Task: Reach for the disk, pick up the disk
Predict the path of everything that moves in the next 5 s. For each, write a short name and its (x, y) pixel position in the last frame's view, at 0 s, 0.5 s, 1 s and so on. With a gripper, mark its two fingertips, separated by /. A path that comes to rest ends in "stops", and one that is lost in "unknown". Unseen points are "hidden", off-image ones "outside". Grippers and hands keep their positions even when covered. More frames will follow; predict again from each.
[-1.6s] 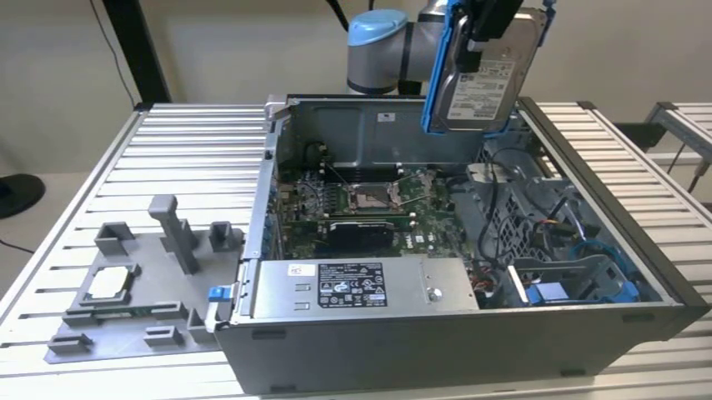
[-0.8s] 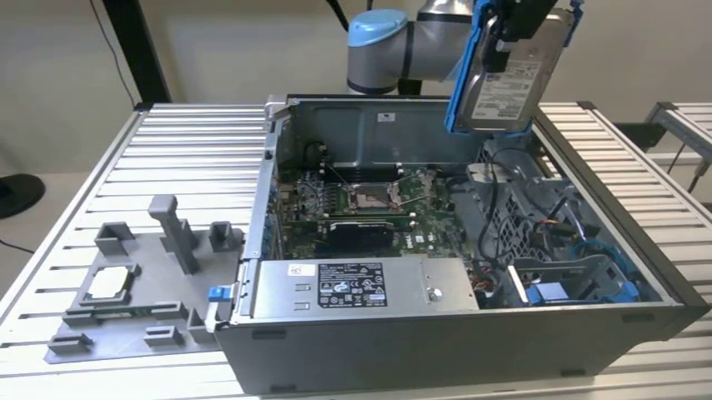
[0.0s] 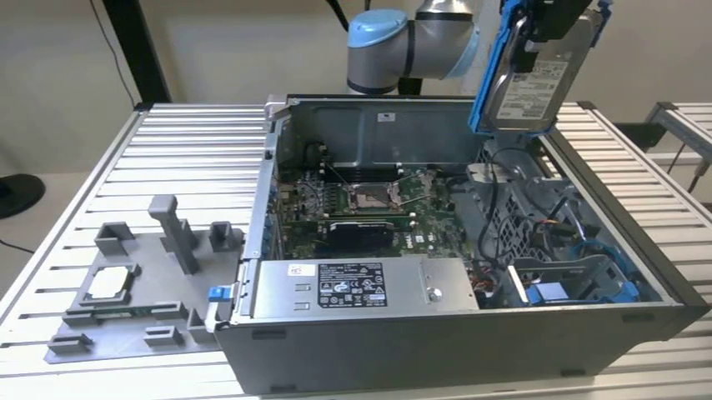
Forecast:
hard disk in blue caddy: (534, 67) (537, 67) (539, 68) (541, 70) (543, 71) (547, 72) (551, 74) (556, 76) (560, 78) (565, 81) (570, 83)
black robot gripper: (522, 71)/(518, 63) (524, 71)/(521, 63) (526, 72)/(522, 64) (527, 73)/(524, 65) (528, 74)/(525, 67) (532, 76)/(529, 68) (536, 78)/(532, 70) (540, 80)/(536, 72) (544, 83)/(540, 75) (548, 86)/(544, 77) (553, 89)/(548, 80)

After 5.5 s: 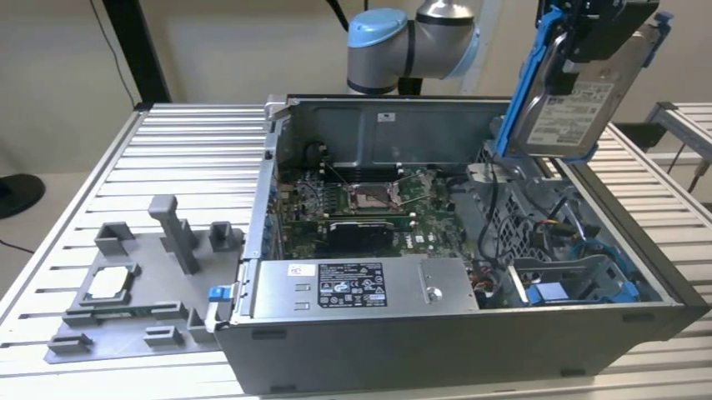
hard disk in blue caddy: (576, 87) (582, 91) (588, 95) (595, 101) (604, 107) (613, 115) (621, 122) (629, 130) (638, 137) (647, 146) (655, 153)
black robot gripper: (558, 93)/(554, 84) (562, 97)/(558, 88) (568, 102)/(563, 93) (574, 109)/(568, 99) (581, 116)/(576, 106) (590, 125)/(584, 114) (600, 134)/(593, 123) (609, 144)/(602, 132) (618, 153)/(611, 141) (629, 164)/(620, 151) (636, 172)/(627, 158)

